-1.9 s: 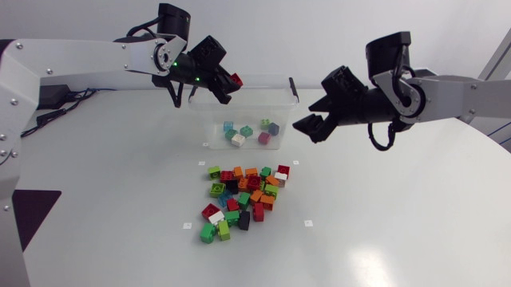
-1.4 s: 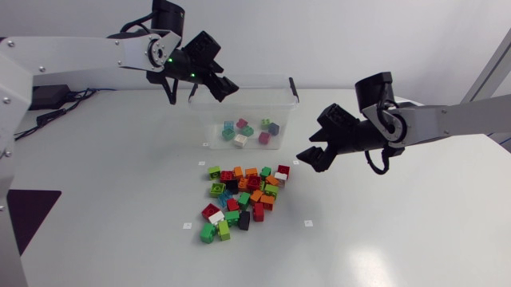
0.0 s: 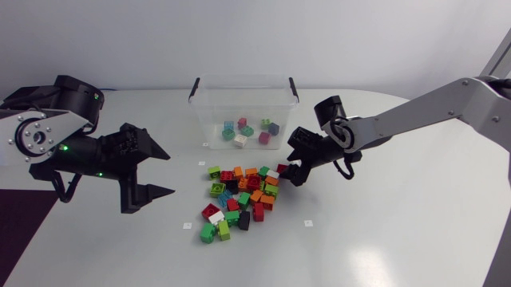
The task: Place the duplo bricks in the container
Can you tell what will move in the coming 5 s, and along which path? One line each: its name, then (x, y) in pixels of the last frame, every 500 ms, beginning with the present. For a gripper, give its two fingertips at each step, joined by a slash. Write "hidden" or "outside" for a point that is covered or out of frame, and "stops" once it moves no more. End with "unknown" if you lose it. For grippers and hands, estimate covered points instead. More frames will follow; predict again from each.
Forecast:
red duplo brick: (282, 170) (288, 170) (294, 165) (299, 155) (301, 145) (292, 123) (284, 102) (274, 88) (267, 101) (262, 126) (258, 128)
green duplo brick: (208, 233) (208, 233) (208, 233) (208, 233) hidden hidden hidden (197, 174) (209, 121) (221, 94) (229, 112)
robot's left gripper: (171, 161)/(174, 198) (189, 189)/(187, 228) (191, 213)/(195, 248) (192, 222)/(208, 250) (196, 230)/(210, 250) (202, 234)/(209, 244) (188, 227)/(193, 235) (195, 186)/(199, 194) (207, 133)/(212, 140) (219, 97)/(225, 102) (228, 91)/(234, 95)
robot's right gripper: (279, 179)/(288, 163) (281, 179)/(285, 172) (293, 173)/(297, 166) (296, 165)/(301, 157) (300, 159)/(305, 150) (300, 133)/(306, 125) (281, 97)/(287, 90) (268, 96)/(275, 90) (262, 95)/(273, 85) (264, 88)/(281, 73) (277, 134)/(293, 116)

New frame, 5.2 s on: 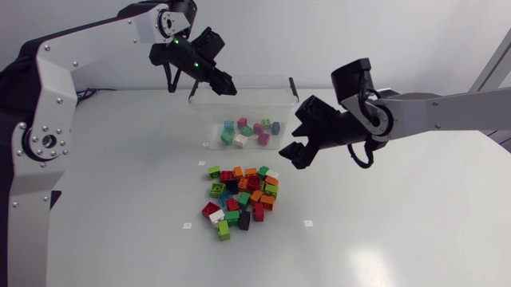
lime green duplo brick: (271, 191) (271, 191) (271, 191) (271, 191) (271, 190) (280, 193) (288, 186) (293, 181) (300, 175) (300, 156) (291, 119)
red duplo brick: (211, 210) (211, 210) (211, 210) (211, 210) (211, 210) (211, 210) (211, 210) (211, 210) (208, 215) (208, 223) (197, 208)
white duplo brick: (217, 217) (217, 217) (217, 217) (217, 217) (217, 217) (217, 217) (217, 217) (217, 217) (216, 220) (217, 226) (217, 229)
robot's left gripper: (225, 88)/(237, 97) (215, 83)/(232, 97) (196, 87)/(211, 108) (164, 114)/(176, 143) (164, 161)/(172, 193) (184, 191)/(189, 224) (194, 203)/(193, 235) (210, 198)/(204, 230) (213, 212)/(204, 242) (210, 223)/(204, 241) (197, 221)/(193, 233)
robot's right gripper: (278, 157)/(293, 138) (283, 191)/(293, 170) (278, 204)/(286, 186) (273, 204)/(280, 188) (268, 200)/(272, 191) (276, 204)/(279, 198) (284, 196)/(287, 189) (291, 190)/(294, 183) (297, 186)/(299, 179) (298, 172)/(301, 165) (290, 115)/(294, 109)

